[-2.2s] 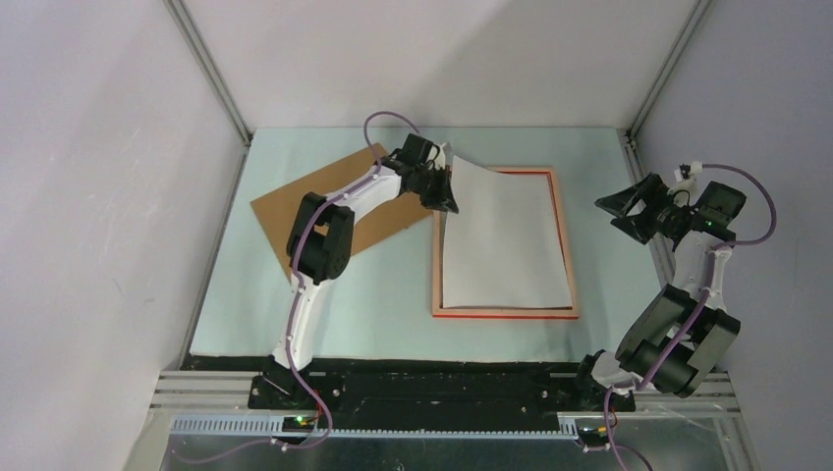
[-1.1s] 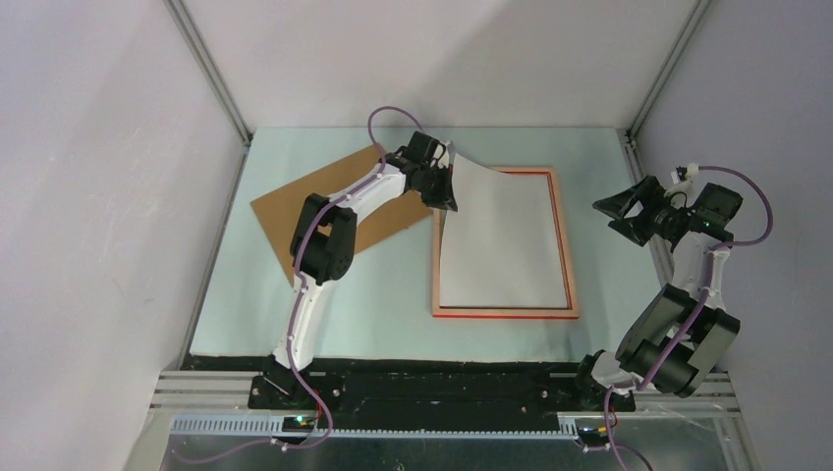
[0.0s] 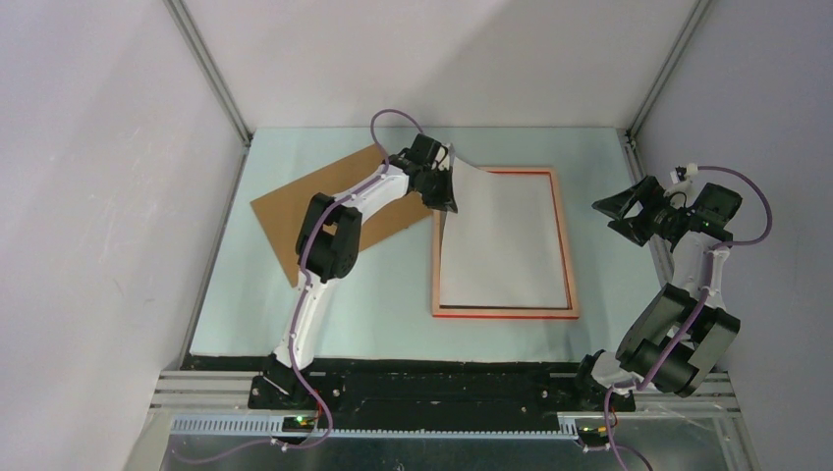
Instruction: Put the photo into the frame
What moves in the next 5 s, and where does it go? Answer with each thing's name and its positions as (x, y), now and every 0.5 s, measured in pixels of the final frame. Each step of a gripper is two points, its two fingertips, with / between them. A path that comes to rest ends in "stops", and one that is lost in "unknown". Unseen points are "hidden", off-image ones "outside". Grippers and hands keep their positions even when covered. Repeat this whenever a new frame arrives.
white photo sheet: (501, 237) (501, 238) (501, 238) (501, 238) (501, 238) (501, 238) (506, 238) (519, 237) stops
orange wooden picture frame: (501, 239) (501, 239) (501, 239) (501, 239) (501, 239) (501, 239) (506, 239) (519, 238) stops
robot's left gripper: (456, 211)/(456, 211) (448, 213)/(458, 213) (436, 208)/(464, 207) (402, 185)/(435, 193) (309, 220)/(344, 221) (262, 240)/(298, 234) (248, 244)/(284, 234) (258, 258)/(292, 247) (269, 271)/(301, 258) (275, 269)/(305, 256) (277, 268)/(306, 255)
robot's right gripper: (595, 204)/(609, 222) (595, 204)/(609, 222) (595, 204)/(609, 222) (575, 204)/(600, 215) (490, 212)/(518, 199) (398, 230)/(418, 208) (400, 260)/(420, 242) (423, 240)/(447, 226) (417, 213)/(442, 203) (406, 207)/(427, 207) (408, 206)/(423, 214)

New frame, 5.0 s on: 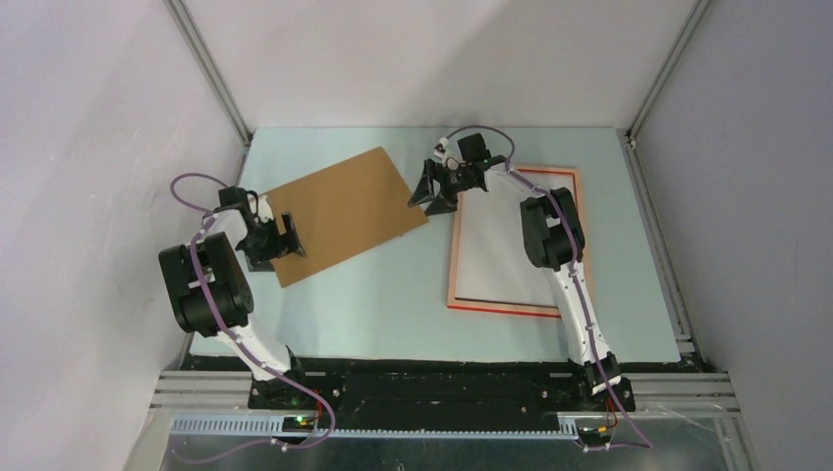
brown backing board: (336, 215) (343, 212) (350, 209) (358, 208) (367, 208) (378, 200) (389, 189) (399, 178) (409, 181) (420, 184) (438, 177)
robot's left gripper: (277, 268)/(306, 256) (281, 267)/(311, 258) (289, 266)/(318, 260) (310, 264)/(336, 259) (329, 262)/(353, 258) (336, 237)/(363, 248) (381, 206)/(407, 237) (395, 195)/(415, 225) (400, 193)/(410, 207) (410, 200)/(410, 200) (407, 187)/(407, 187)
robot's right gripper: (408, 206)/(423, 214) (420, 199)/(428, 210) (433, 203)/(434, 210) (437, 212)/(438, 217) (433, 232)/(435, 234) (438, 223)/(438, 223) (445, 203)/(445, 203) (455, 196)/(455, 196) (462, 195)/(462, 195) (468, 184)/(472, 195) (530, 153)/(536, 168)

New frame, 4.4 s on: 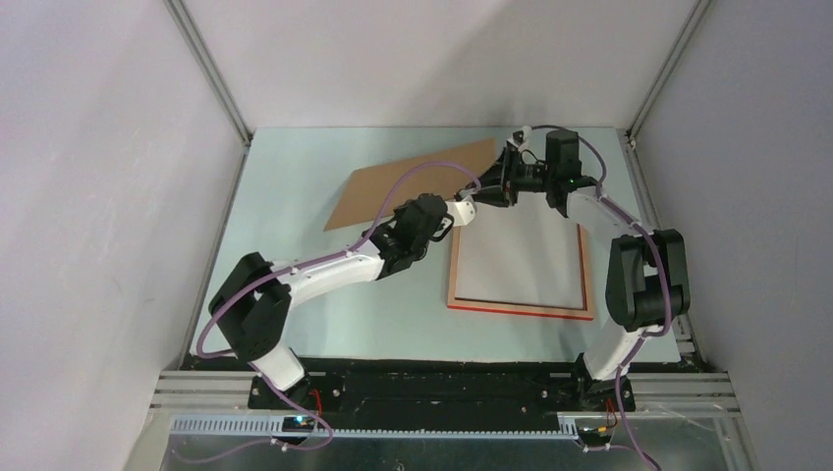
brown backing board: (418, 185) (436, 177) (454, 170) (470, 179) (477, 200) (474, 203) (472, 206) (478, 212) stops
robot's left gripper: (410, 201)/(410, 201) (406, 189)/(406, 189) (422, 173)/(422, 173) (447, 180)/(447, 180) (455, 184)/(455, 184) (435, 192)/(435, 192) (434, 184)/(434, 184) (441, 188)/(441, 188) stops
robot's right gripper: (466, 188)/(469, 196) (520, 155)/(525, 171) (574, 162)/(584, 176) (598, 173)/(609, 188) (602, 183)/(616, 197) (596, 191)/(615, 205) (583, 208)/(610, 218) (577, 230)/(605, 236) (580, 237)/(598, 241) (580, 236)/(591, 238) (580, 239)/(586, 240)

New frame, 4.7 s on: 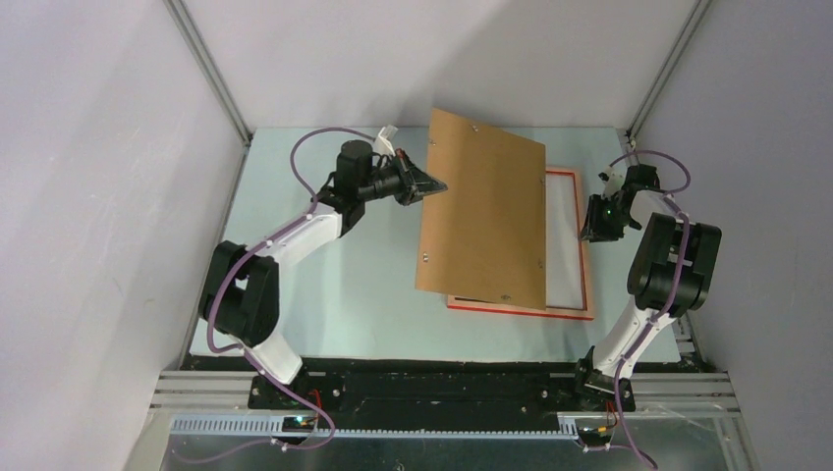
white photo sheet: (519, 237) (519, 237) (503, 239) (470, 242) (444, 245) stops
orange wooden picture frame: (519, 238) (519, 238) (503, 240) (470, 243) (444, 246) stops
brown backing board: (484, 211) (480, 208) (463, 205) (446, 198) (438, 203) (434, 216) (434, 223) (437, 225) (441, 227) stops
robot's left gripper: (445, 186)/(445, 186) (440, 184)/(440, 184) (422, 183)/(422, 183) (405, 178)/(405, 178) (396, 182)/(396, 182) (395, 196)/(395, 196) (397, 202)/(397, 202) (400, 197)/(400, 197) (406, 201)/(406, 201) stops
robot's right gripper: (581, 238)/(589, 239) (580, 239)/(585, 240) (566, 240)/(570, 241) (532, 239)/(536, 240) (505, 244)/(508, 245) (503, 244)/(511, 246) (524, 226)/(541, 231) (531, 225)/(548, 231) stops

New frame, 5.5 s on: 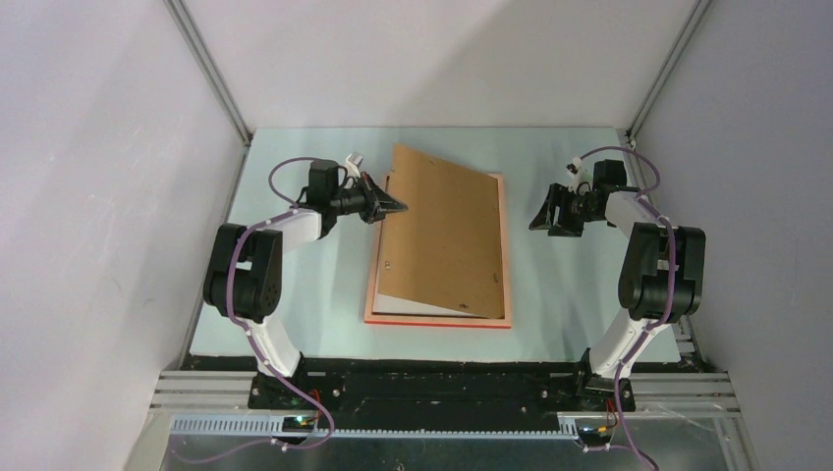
robot's left gripper: (407, 207)/(407, 207) (407, 208)/(407, 208) (408, 210)/(408, 210) (407, 215)/(409, 212) (399, 225)/(413, 208) (389, 232)/(410, 215) (385, 233)/(409, 219) (378, 231)/(405, 220) (373, 198)/(402, 193) (379, 197)/(408, 195) (382, 200)/(410, 198)

